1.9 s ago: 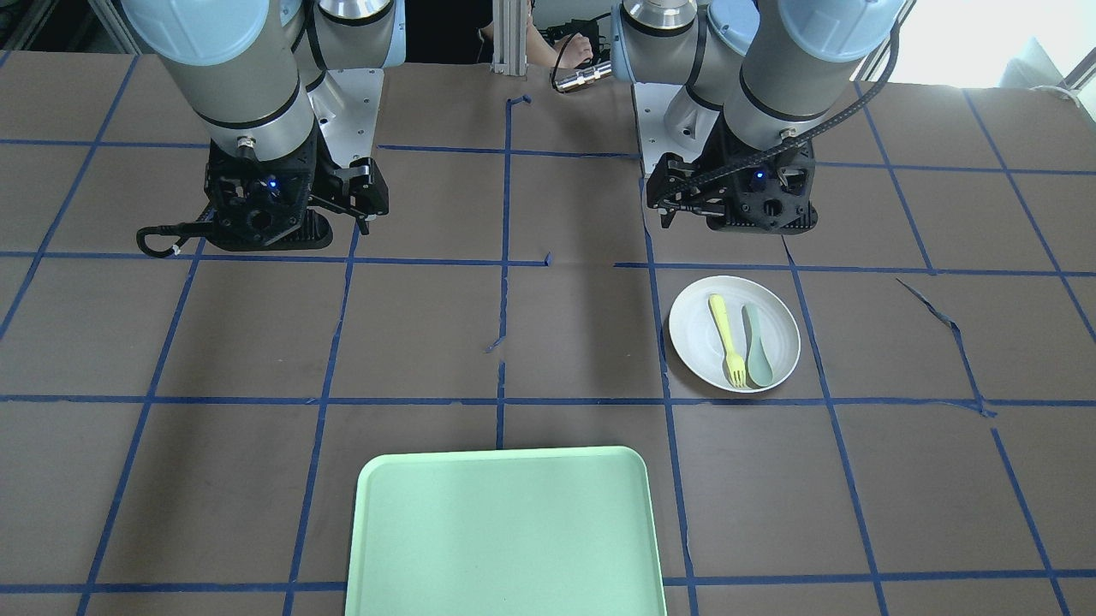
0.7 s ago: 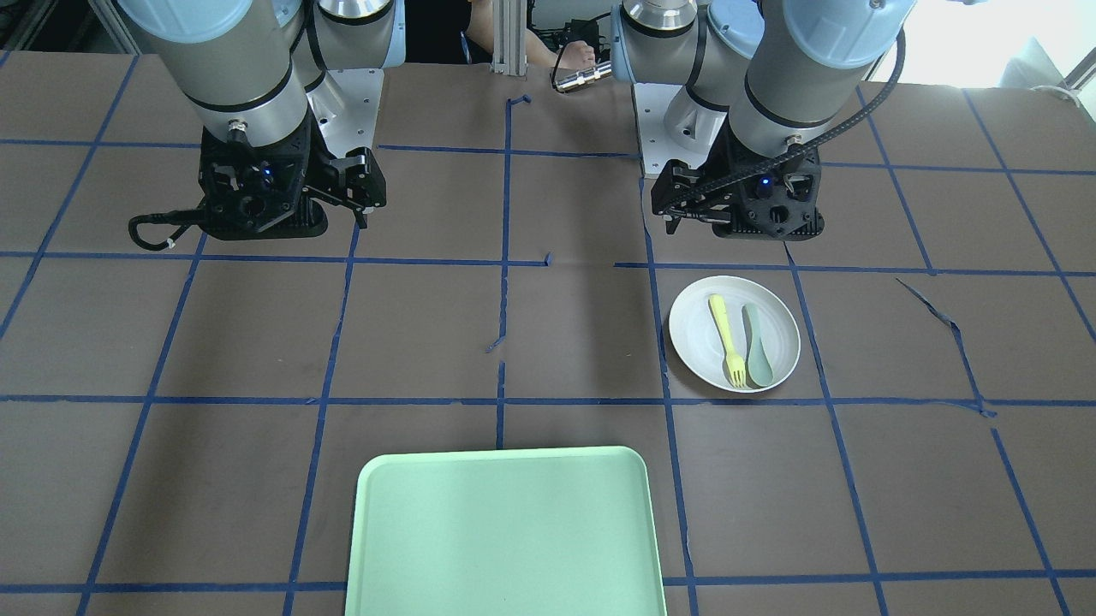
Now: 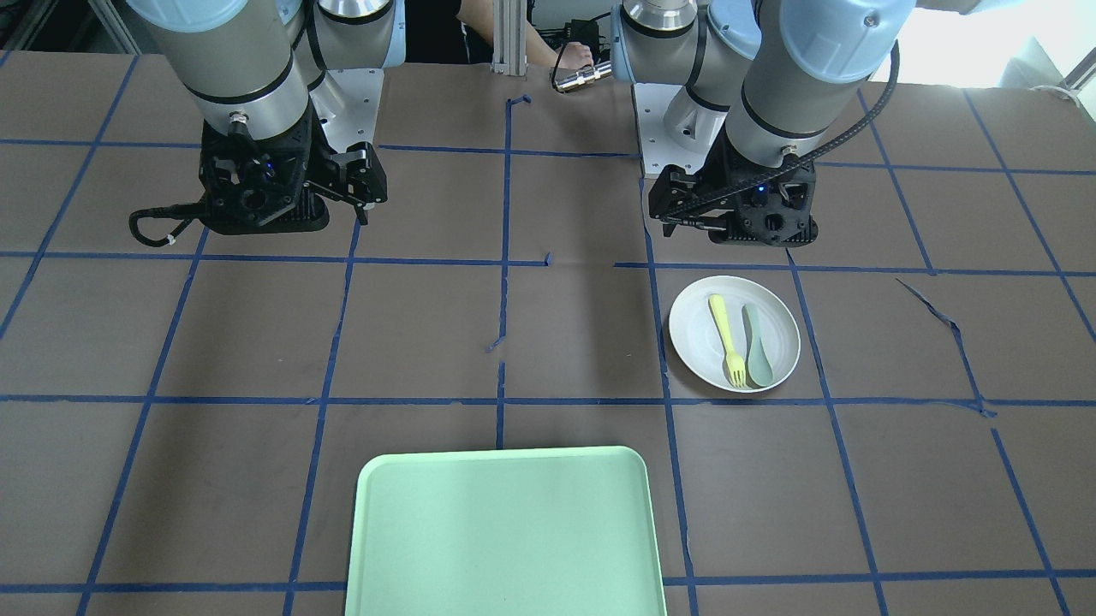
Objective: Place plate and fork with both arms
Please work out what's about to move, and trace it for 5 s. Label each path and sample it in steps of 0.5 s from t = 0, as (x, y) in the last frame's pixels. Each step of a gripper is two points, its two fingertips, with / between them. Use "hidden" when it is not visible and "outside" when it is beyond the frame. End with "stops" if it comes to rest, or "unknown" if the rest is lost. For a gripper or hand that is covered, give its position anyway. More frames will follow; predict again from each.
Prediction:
white round plate: (735, 334) (735, 334) (735, 334) (735, 334) (735, 334) (735, 334) (739, 346) (743, 358) (682, 406) (571, 481) (538, 504)
yellow plastic fork: (728, 339) (728, 339) (728, 339) (728, 339) (728, 339) (728, 339) (729, 352) (731, 364) (670, 413) (562, 488) (530, 510)
pale green spoon: (757, 346) (757, 346) (757, 346) (757, 346) (757, 346) (757, 346) (753, 359) (750, 371) (695, 417) (602, 489) (566, 514)
robot's left gripper: (743, 234)/(669, 233) (754, 245)/(679, 244) (826, 289)/(761, 292) (850, 319)/(800, 317) (810, 323)/(774, 320) (793, 327)/(771, 326) (799, 334)/(795, 334) (816, 337)/(813, 337) (731, 387)/(729, 388) (628, 468)/(625, 468) (584, 522)/(581, 522)
robot's right gripper: (363, 221)/(277, 226) (360, 227)/(274, 231) (363, 240)/(279, 245) (365, 247)/(282, 251) (364, 247)/(282, 252) (365, 250)/(284, 255) (364, 253)/(284, 257) (364, 253)/(283, 258) (364, 254)/(283, 258) (351, 257)/(269, 262) (346, 266)/(265, 271)

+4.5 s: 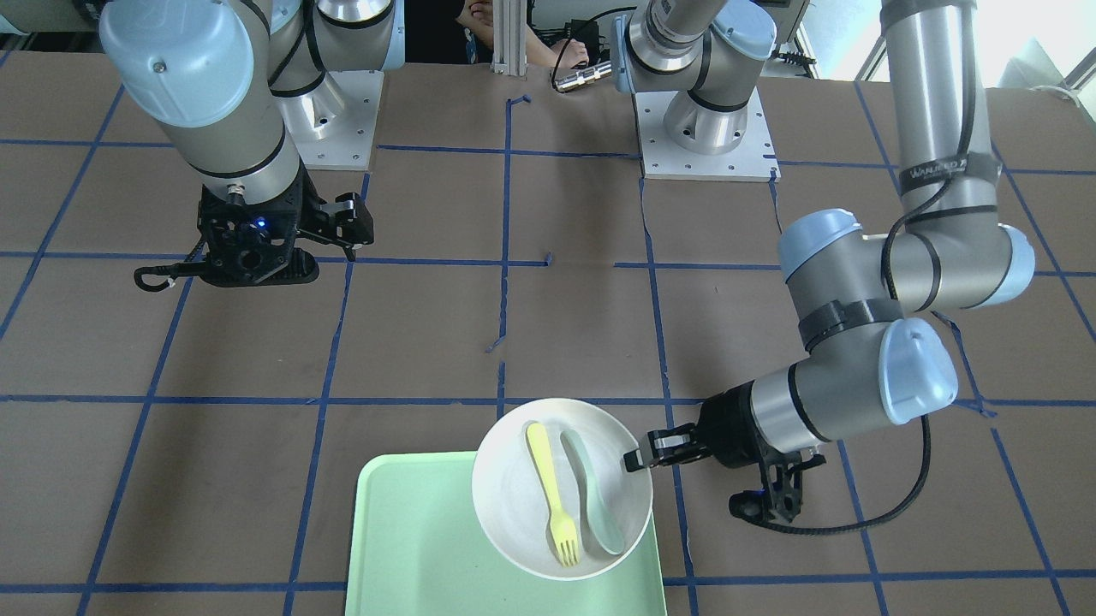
white round plate: (562, 488) (535, 506) (509, 524) (497, 532) stops
yellow plastic fork: (553, 495) (528, 511) (502, 528) (490, 536) (490, 536) (490, 536) (490, 536) (490, 536) (490, 536) (489, 537) (483, 543)
pale green spoon: (594, 495) (564, 515) (533, 536) (519, 546) stops
robot's left gripper: (624, 475)/(621, 475) (582, 524)/(579, 524) (567, 521)/(564, 521) (581, 526)/(555, 524) (672, 507)/(607, 498) (754, 465)/(688, 458) (755, 453)/(690, 445) stops
robot's right gripper: (349, 258)/(268, 262) (346, 267)/(265, 271) (347, 269)/(266, 274) (347, 289)/(265, 294) (357, 381)/(272, 386) (426, 477)/(371, 484) (469, 509)/(425, 517) (492, 506)/(448, 514) (503, 501)/(459, 510) (500, 501)/(459, 509) (487, 504)/(467, 507)

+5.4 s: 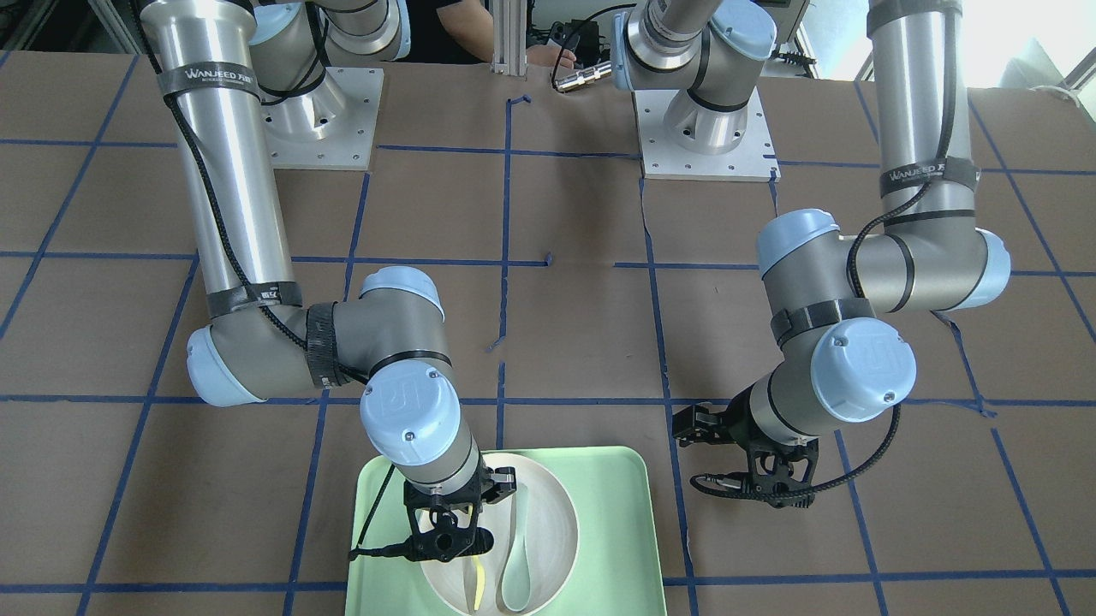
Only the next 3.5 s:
yellow plastic fork: (479, 548) (443, 555) (408, 561) (397, 555) (385, 550) stops
robot's left gripper: (748, 449)/(685, 440) (749, 449)/(686, 440) (746, 449)/(683, 440) (743, 449)/(680, 440) (742, 448)/(678, 439) (751, 439)/(685, 430) (784, 362)/(710, 360) (781, 293)/(703, 293)
robot's right gripper: (478, 505)/(469, 506) (463, 506)/(454, 506) (406, 523)/(396, 522) (392, 524)/(383, 523) (399, 508)/(389, 508) (413, 476)/(346, 482) (368, 356)/(285, 357) (360, 238)/(274, 240)

